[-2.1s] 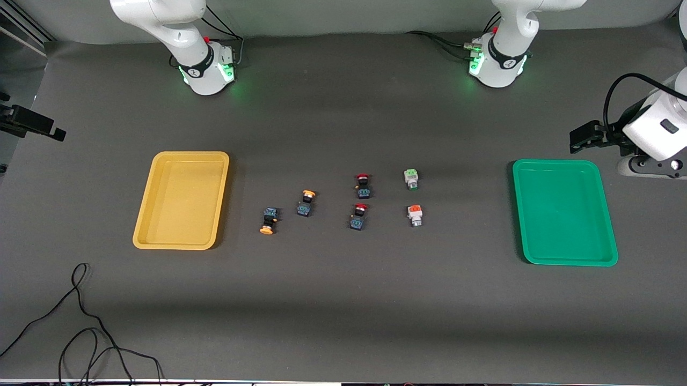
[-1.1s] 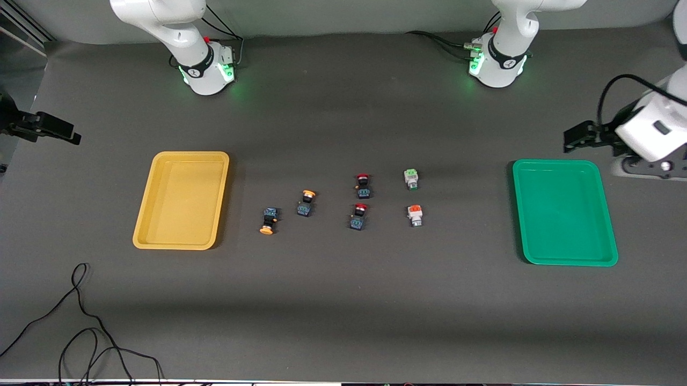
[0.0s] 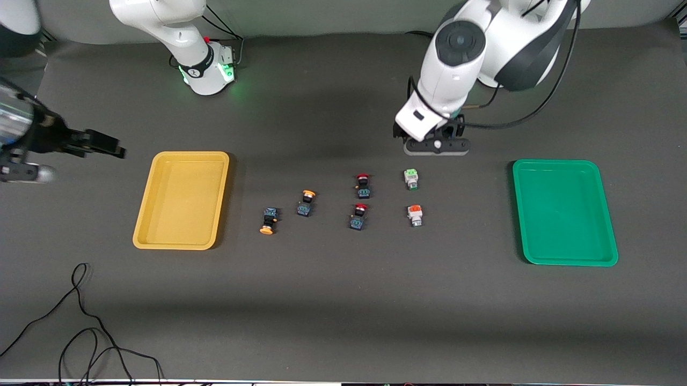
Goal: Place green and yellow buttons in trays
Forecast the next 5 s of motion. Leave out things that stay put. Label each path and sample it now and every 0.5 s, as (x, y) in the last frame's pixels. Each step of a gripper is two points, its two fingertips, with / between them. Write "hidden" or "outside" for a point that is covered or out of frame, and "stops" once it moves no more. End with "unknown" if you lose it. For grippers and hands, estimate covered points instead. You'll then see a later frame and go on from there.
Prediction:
yellow-capped black button: (268, 221) (268, 221) (268, 221) (267, 220) (238, 208) (210, 196) (180, 190) (181, 193) (191, 196) stops
green-topped white button: (411, 178) hidden hidden hidden hidden (526, 183) (553, 193) (544, 204) (536, 206) hidden (536, 206)
robot's left gripper: (405, 141)/(441, 141) (402, 170)/(433, 170) (401, 180)/(428, 180) (403, 178)/(416, 177) (410, 183)/(423, 181) (475, 178)/(490, 175) (564, 186)/(579, 185) (530, 206)/(544, 206) (553, 203)/(586, 203) (514, 206)/(548, 208) (412, 200)/(445, 198)
robot's right gripper: (89, 154)/(125, 155) (168, 183)/(201, 188) (242, 203)/(270, 209) (257, 222)/(283, 227) (266, 227)/(279, 229) (231, 209)/(242, 211) (162, 195)/(173, 195) (180, 198)/(190, 198) (189, 202)/(202, 202) (178, 197)/(203, 195) (182, 194)/(209, 200)

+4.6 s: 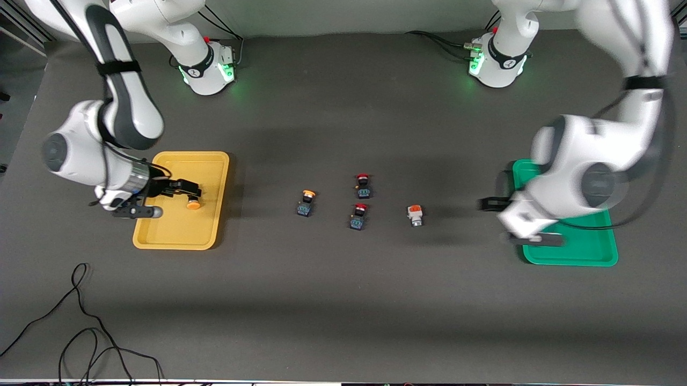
yellow-capped black button: (306, 203) (306, 203) (306, 203) (306, 203) (306, 203) (301, 202) (249, 196) (193, 191) (153, 197) (160, 203) (169, 205)
orange-topped white button: (414, 214) (414, 214) hidden hidden (424, 208) (521, 202) (553, 206) (575, 208) stops
robot's left gripper: (484, 208)/(518, 210) (410, 199)/(443, 198) (405, 212)/(433, 210) (410, 212)/(423, 210) (426, 209)/(439, 206) (530, 196)/(546, 194) (609, 199)/(624, 199) (569, 204)/(585, 205) (621, 192)/(659, 194) (640, 157)/(684, 160) (574, 152)/(617, 157)
robot's right gripper: (174, 194)/(199, 194) (196, 197)/(224, 203) (257, 206)/(285, 216) (292, 211)/(317, 221) (292, 207)/(314, 218) (301, 210)/(311, 214) (270, 210)/(281, 215) (181, 202)/(195, 203) (150, 211)/(163, 210) (157, 212)/(169, 210) (168, 215)/(179, 213)

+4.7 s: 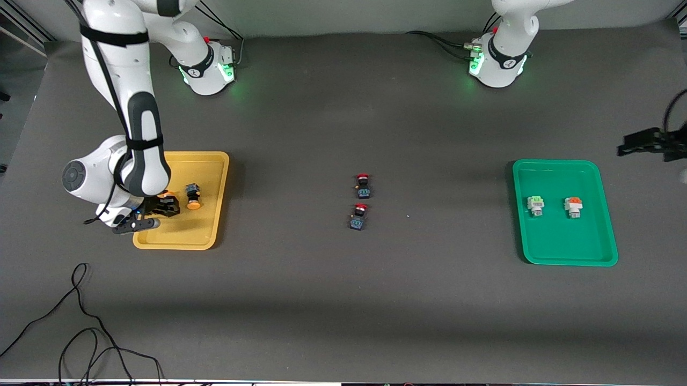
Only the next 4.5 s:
robot's left gripper: (619, 152)/(662, 157) (566, 151)/(610, 155) (570, 149)/(614, 154) (568, 149)/(613, 153) (571, 148)/(616, 152) stops
robot's right gripper: (168, 214)/(178, 212) (167, 216)/(181, 213) (131, 209)/(157, 203) (99, 178)/(130, 173) (47, 144)/(85, 142) (52, 146)/(92, 145) (59, 144)/(99, 143) (61, 149)/(99, 149) (49, 155)/(90, 153) (28, 152)/(72, 148)

